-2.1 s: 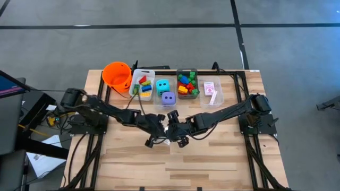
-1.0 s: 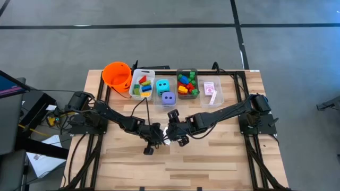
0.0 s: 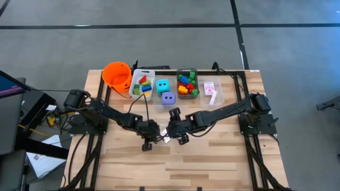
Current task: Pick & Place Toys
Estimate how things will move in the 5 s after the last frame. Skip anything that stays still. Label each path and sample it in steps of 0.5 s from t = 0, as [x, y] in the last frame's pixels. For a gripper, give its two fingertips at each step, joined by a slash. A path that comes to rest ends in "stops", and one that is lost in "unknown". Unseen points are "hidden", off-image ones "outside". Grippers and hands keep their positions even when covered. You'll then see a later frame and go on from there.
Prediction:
orange and white card box: [168, 135] [169, 134] [171, 132] [171, 132] [171, 132] [171, 132] [171, 132] [171, 132] [170, 133] [182, 111] [193, 90]
robot's left gripper: [155, 141]/[155, 141] [159, 138]/[159, 138] [158, 126]/[158, 126] [152, 123]/[152, 123] [152, 121]/[152, 121] [152, 121]/[152, 121] [152, 121]/[152, 121] [152, 121]/[152, 121] [152, 121]/[152, 121] [152, 120]/[152, 120] [151, 118]/[151, 118]
robot's right gripper: [172, 129]/[169, 122] [174, 127]/[172, 120] [178, 128]/[176, 121] [188, 130]/[187, 123] [189, 129]/[188, 123] [185, 136]/[184, 129] [183, 138]/[183, 125] [179, 137]/[179, 124] [175, 140]/[174, 128] [173, 137]/[173, 126] [184, 99]/[192, 91]

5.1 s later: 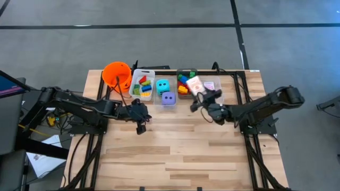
orange and white card box: [195, 86] [198, 89] [201, 91] [204, 93] stops
robot's left gripper: [151, 117]/[151, 117] [151, 117]/[151, 117] [151, 118]/[151, 118] [151, 118]/[151, 118] [147, 109]/[147, 109] [136, 107]/[136, 107] [135, 111]/[135, 111] [132, 120]/[132, 120] [132, 122]/[132, 122] [136, 127]/[136, 127] [137, 128]/[137, 128]
robot's right gripper: [191, 92]/[200, 87] [199, 90]/[209, 86] [204, 91]/[214, 88] [200, 99]/[210, 92] [212, 113]/[216, 100] [218, 124]/[219, 111] [227, 133]/[221, 120] [226, 135]/[219, 122] [222, 136]/[215, 123] stops

